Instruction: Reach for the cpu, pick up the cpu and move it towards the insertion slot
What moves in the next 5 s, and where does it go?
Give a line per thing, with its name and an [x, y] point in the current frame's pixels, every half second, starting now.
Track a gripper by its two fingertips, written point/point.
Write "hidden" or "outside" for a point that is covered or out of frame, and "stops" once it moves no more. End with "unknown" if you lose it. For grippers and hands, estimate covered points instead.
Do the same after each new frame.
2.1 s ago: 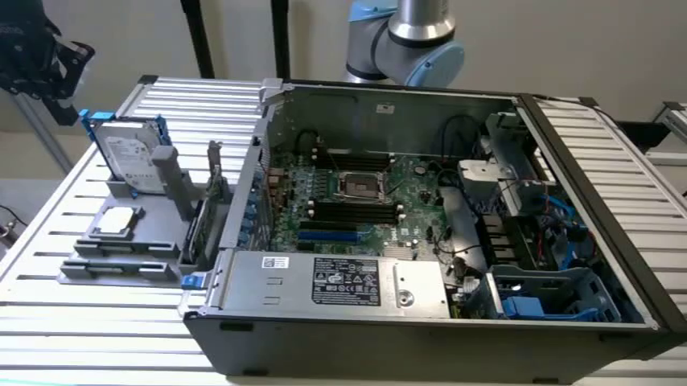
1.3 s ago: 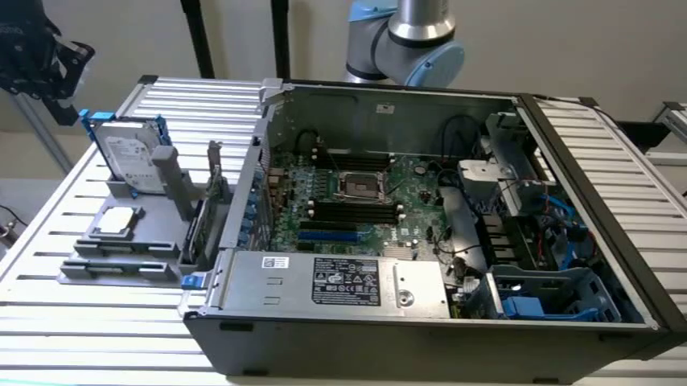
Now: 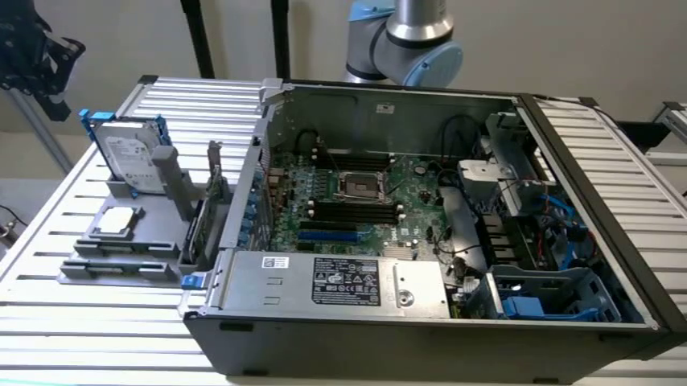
gripper: [62, 118]/[62, 118] [62, 117]/[62, 117] [62, 117]/[62, 117] [62, 117]/[62, 117] [64, 117]/[60, 117] [74, 117]/[49, 116] [81, 117]/[42, 116] [88, 121]/[41, 120] [91, 127]/[45, 126] [94, 133]/[49, 132] [97, 139]/[53, 138]

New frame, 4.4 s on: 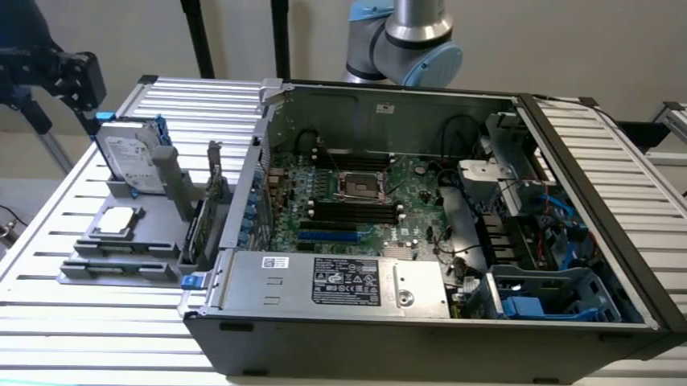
gripper: [94, 132]/[48, 131] [97, 138]/[52, 137] [100, 144]/[55, 143] [102, 149]/[59, 149] [105, 155]/[62, 154] [108, 161]/[65, 160] [110, 166]/[68, 166] [112, 172]/[71, 171] [114, 177]/[73, 176] [117, 182]/[76, 182] [119, 187]/[79, 187]

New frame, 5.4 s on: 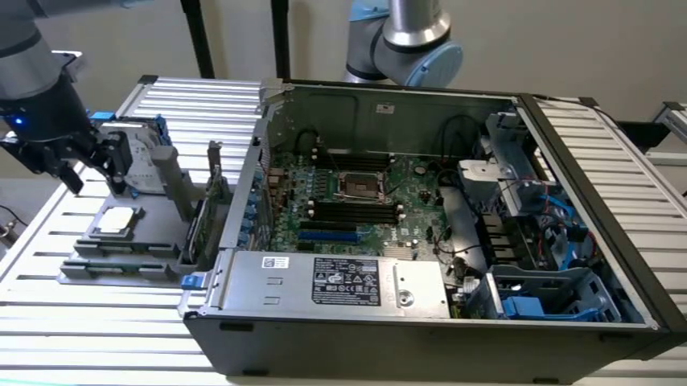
gripper: [120, 191]/[81, 191] [122, 196]/[83, 196] [124, 201]/[86, 201] [126, 206]/[88, 205] [128, 209]/[90, 209] [129, 213]/[92, 213] [131, 217]/[94, 217] stops

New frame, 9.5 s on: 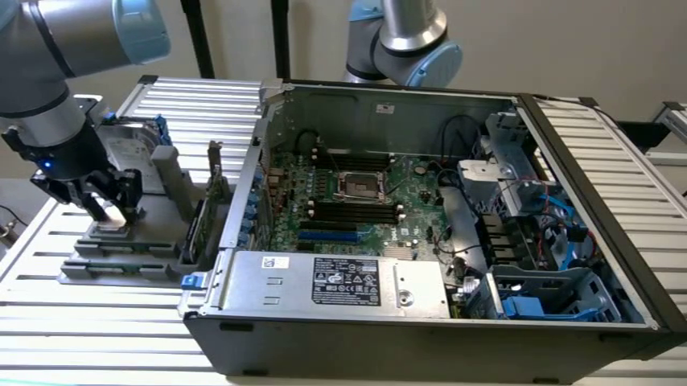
silver square CPU: [113, 218] [108, 211] [103, 203] [99, 196] [94, 185] [89, 173] [84, 162] [87, 150] [95, 137] [107, 123] [123, 115]
gripper: [130, 219]/[102, 218] [128, 214]/[99, 214] [123, 206]/[93, 206] [117, 196]/[86, 196] [111, 186]/[79, 185] [106, 175]/[73, 173] [103, 163]/[69, 161] [109, 150]/[74, 149] [119, 137]/[82, 135] [131, 123]/[93, 121] [147, 116]/[109, 115]

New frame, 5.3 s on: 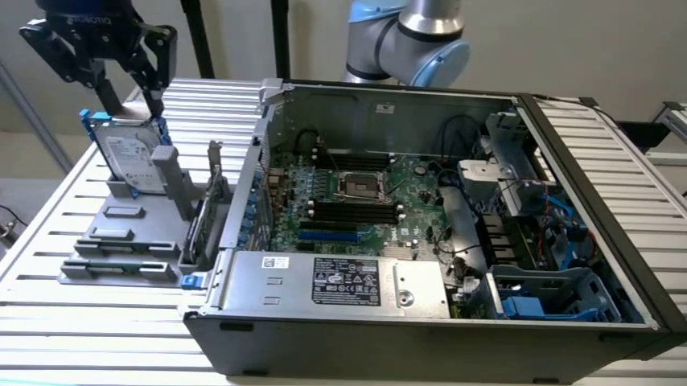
silver square CPU: [133, 113] [152, 110] [171, 109] [190, 107] [210, 107] [230, 107] [250, 107] [269, 107] [289, 109] [309, 110] [328, 113]
gripper: [158, 114]/[119, 113] [176, 112]/[138, 110] [195, 110]/[156, 108] [214, 108]/[176, 106] [233, 108]/[195, 106] [253, 108]/[215, 106] [272, 109]/[234, 107] [292, 110]/[254, 108] [311, 110]/[273, 109] [330, 112]/[293, 110] [348, 116]/[312, 115]

